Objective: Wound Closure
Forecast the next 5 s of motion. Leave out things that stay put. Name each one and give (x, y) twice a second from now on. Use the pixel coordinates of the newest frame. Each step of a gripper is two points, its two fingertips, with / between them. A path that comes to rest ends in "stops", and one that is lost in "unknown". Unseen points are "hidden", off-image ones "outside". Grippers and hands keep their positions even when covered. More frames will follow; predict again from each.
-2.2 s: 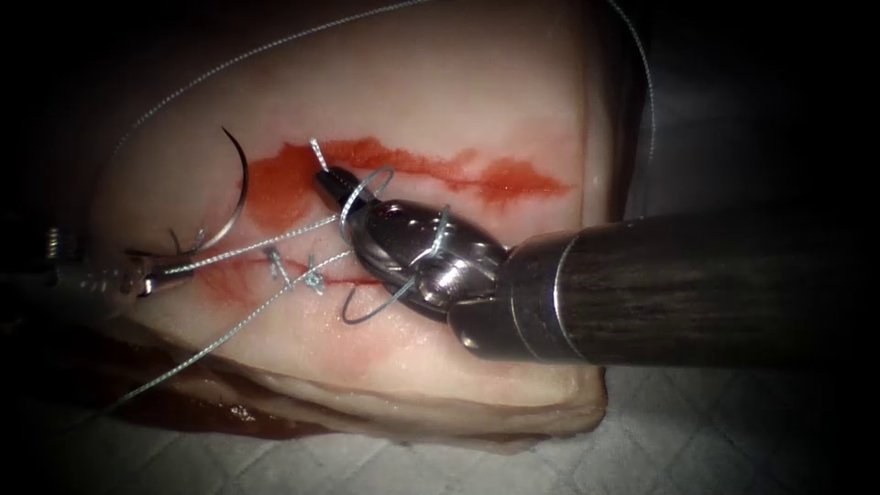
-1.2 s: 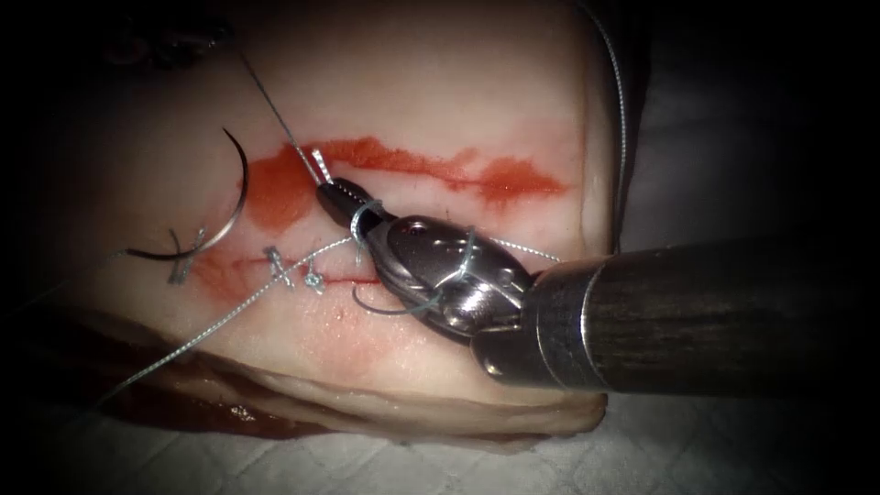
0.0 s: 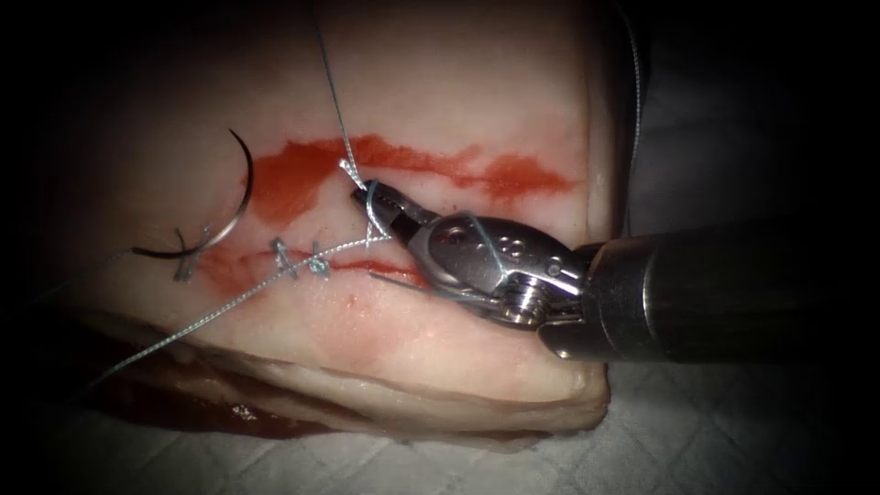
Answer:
light blue suture thread: (367, 231) (362, 229) (357, 227) (360, 224) (360, 224) (362, 230) (363, 237) (376, 227) (375, 218) (389, 221) (399, 222)
left gripper: outside outside (272, 138)/(265, 147) (225, 208)/(219, 216) (230, 191)/(223, 199) outside outside (190, 124)/(184, 132) (149, 157)/(143, 165) (181, 103)/(175, 112) (208, 99)/(203, 106)
right gripper: (353, 193)/(363, 183) (345, 144)/(355, 137) (337, 95)/(346, 92) (362, 110)/(371, 106) (333, 125)/(384, 111) (301, 125)/(365, 101) (270, 124)/(346, 90) (327, 89)/(402, 58) (385, 47)/(461, 19) (400, 119)/(464, 69) (402, 135)/(464, 66)

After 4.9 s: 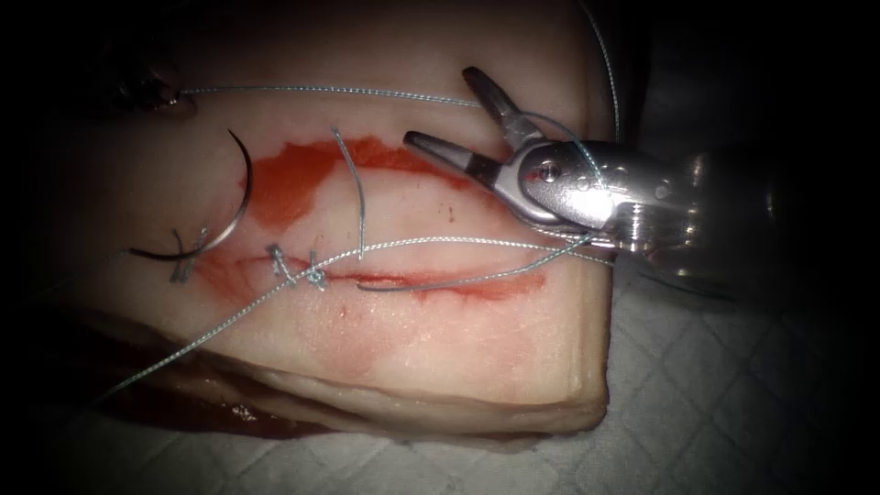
light blue suture thread: (395, 223) (418, 220) (430, 216) (428, 215) (435, 220) (435, 231) (426, 226) (422, 229) (425, 239) (420, 235) (393, 225)
left gripper: (195, 104)/(190, 111) (261, 78)/(254, 87) (276, 36)/(272, 44) (287, 41)/(283, 49) (276, 23)/(272, 32) outside outside outside outside outside (206, 87)/(202, 96)
right gripper: (406, 138)/(467, 69) (386, 124)/(452, 54) (357, 219)/(381, 147) (381, 144)/(434, 114) (436, 107)/(496, 97) (465, 110)/(530, 95) (503, 102)/(565, 87) (533, 95)/(592, 81) (525, 114)/(579, 84) (463, 171)/(507, 108) (408, 192)/(444, 114)

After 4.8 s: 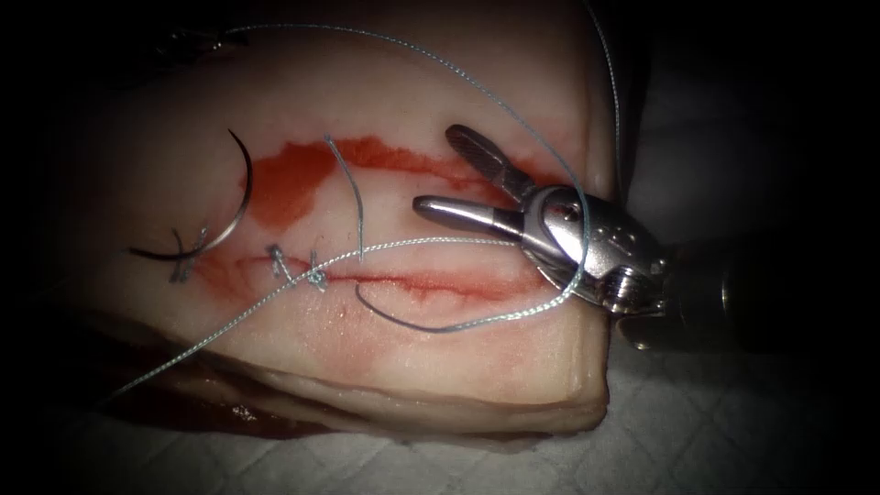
light blue suture thread: (411, 228) (366, 221) (335, 198) (329, 204) (325, 209) (362, 235) (371, 224) (377, 221) (382, 218) (380, 215) (362, 210)
curved suture needle: (227, 223) (227, 223) (227, 223) (227, 223) (227, 223) (227, 223) (227, 223) (227, 223) (227, 223) hidden (157, 267)
left gripper: (247, 36)/(245, 44) (143, 165)/(139, 175) (66, 304)/(61, 315) outside outside (253, 49)/(246, 58) outside outside (285, 146)/(274, 155) (226, 218)/(220, 229) (203, 274)/(199, 285)
right gripper: (414, 205)/(450, 129) (400, 172)/(436, 91) (353, 91)/(418, 29) (345, 98)/(409, 36) (337, 114)/(399, 52) (305, 182)/(345, 111) (298, 198)/(329, 133) (293, 200)/(321, 121) (288, 203)/(314, 108) (292, 194)/(321, 96) (287, 155)/(343, 70)

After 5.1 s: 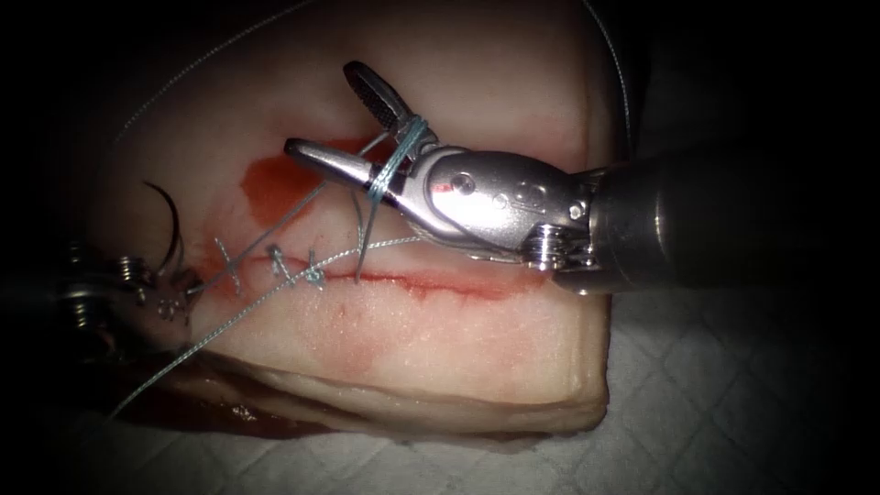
light blue suture thread: (357, 209) (346, 214) (335, 219) (324, 226) (320, 235) (320, 234) (338, 235) (356, 237) (357, 253) stops
left gripper: (201, 283)/(197, 294) (152, 300)/(148, 311) (103, 316)/(100, 327) (63, 323)/(61, 334) outside outside outside outside outside outside outside
right gripper: (286, 146)/(348, 65) (294, 163)/(356, 92) (302, 180)/(365, 120) (305, 200)/(364, 148) (299, 214)/(340, 176) (300, 203)/(311, 192) (318, 220)/(327, 209) (335, 238)/(344, 226) (338, 300)/(346, 289) (330, 352)/(335, 338) (315, 380)/(319, 364)

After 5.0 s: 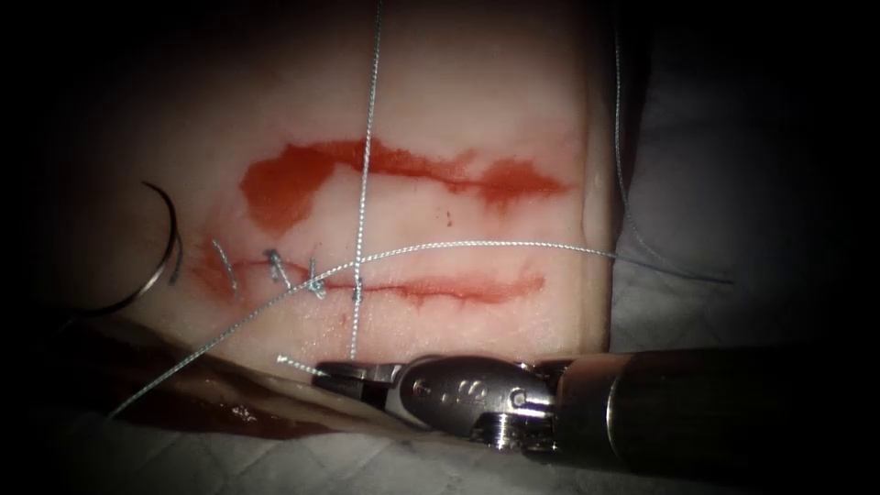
left gripper: outside outside outside outside outside outside outside outside (214, 179)/(221, 193) (297, 127)/(304, 139) (315, 138)/(320, 148)
right gripper: (315, 380)/(319, 364) (305, 381)/(310, 366) (300, 386)/(305, 371) (306, 384)/(313, 364) (336, 379)/(350, 335) (366, 374)/(387, 305) (375, 336)/(405, 254) (354, 247)/(393, 169) (333, 158)/(381, 85) (291, 279)/(315, 182) (278, 302)/(287, 195)

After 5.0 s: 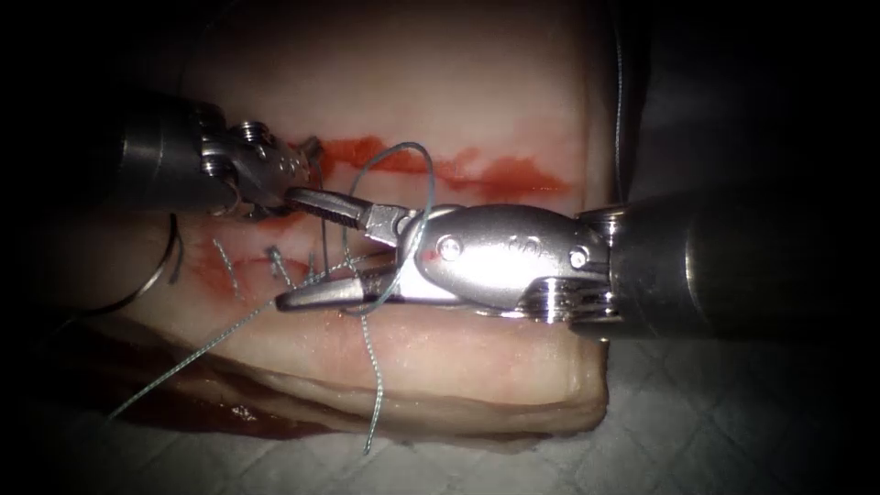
light blue suture thread: (359, 267) (359, 268) (360, 268) (363, 264) (365, 259) (367, 265) (369, 257) (381, 256) (377, 260) stops
left gripper: (315, 138)/(320, 148) (323, 128)/(330, 141) (325, 131)/(333, 144) (318, 151)/(326, 164) (311, 172)/(319, 184) (333, 159)/(340, 172) (337, 73)/(348, 88) (307, 47)/(318, 62) (314, 60)/(325, 75) (314, 73)/(325, 88) (297, 114)/(306, 129)
right gripper: (278, 302)/(287, 195) (326, 339)/(306, 271) (361, 347)/(332, 298) (378, 313)/(369, 252) (394, 279)/(406, 206) (245, 294)/(257, 224) (335, 375)/(304, 309) (421, 411)/(385, 367) (404, 431)/(364, 393) (381, 439)/(349, 411) (357, 360)/(346, 349)

